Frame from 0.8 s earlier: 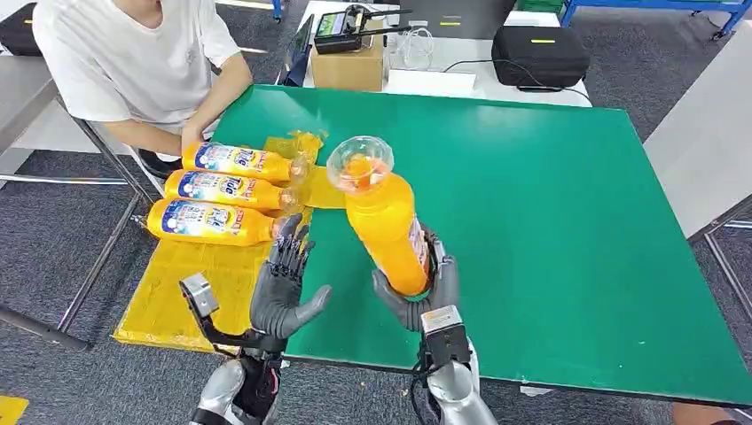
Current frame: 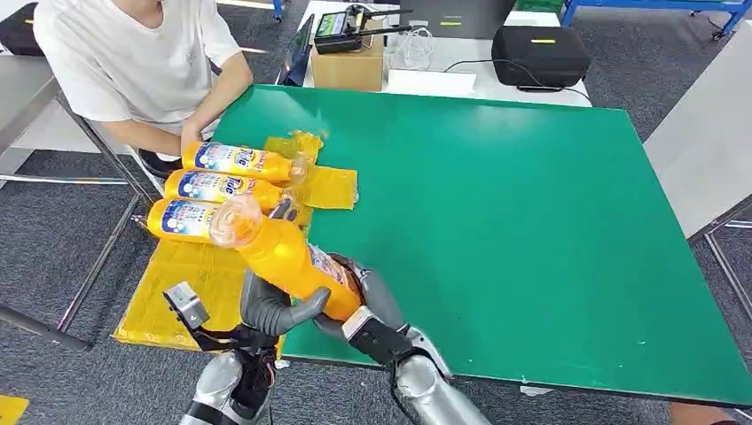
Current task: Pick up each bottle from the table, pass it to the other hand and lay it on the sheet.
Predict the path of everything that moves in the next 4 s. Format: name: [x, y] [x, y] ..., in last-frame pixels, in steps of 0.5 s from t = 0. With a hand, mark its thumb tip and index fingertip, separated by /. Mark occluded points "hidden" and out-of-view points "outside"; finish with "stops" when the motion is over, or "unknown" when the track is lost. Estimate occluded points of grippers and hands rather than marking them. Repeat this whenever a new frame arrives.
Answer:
orange detergent bottle: [288, 261] [286, 265] [284, 262] [283, 259] [249, 270] [195, 289] [209, 294] [289, 309] [289, 309]
left robot hand: [325, 291]/[288, 200] [321, 289]/[289, 207] [316, 287]/[278, 220] [311, 286]/[267, 233] [273, 293]/[242, 247] [214, 307]/[208, 263] [221, 313]/[234, 267] [298, 343]/[310, 265] [310, 333]/[309, 248]
right robot hand: [317, 318]/[331, 255] [314, 317]/[328, 258] [326, 313]/[338, 247] [338, 309]/[347, 236] [359, 303]/[365, 228] [386, 295]/[389, 223] [392, 284]/[392, 215] [385, 281]/[384, 212] [387, 282]/[387, 214]
human hand on the left: [202, 146]/[197, 158] [202, 146]/[197, 158] [202, 146]/[197, 158] [201, 146]/[196, 158] [200, 130]/[199, 142] [197, 105]/[204, 115] [239, 55]/[249, 63] [257, 50]/[283, 48] [260, 50]/[286, 48]

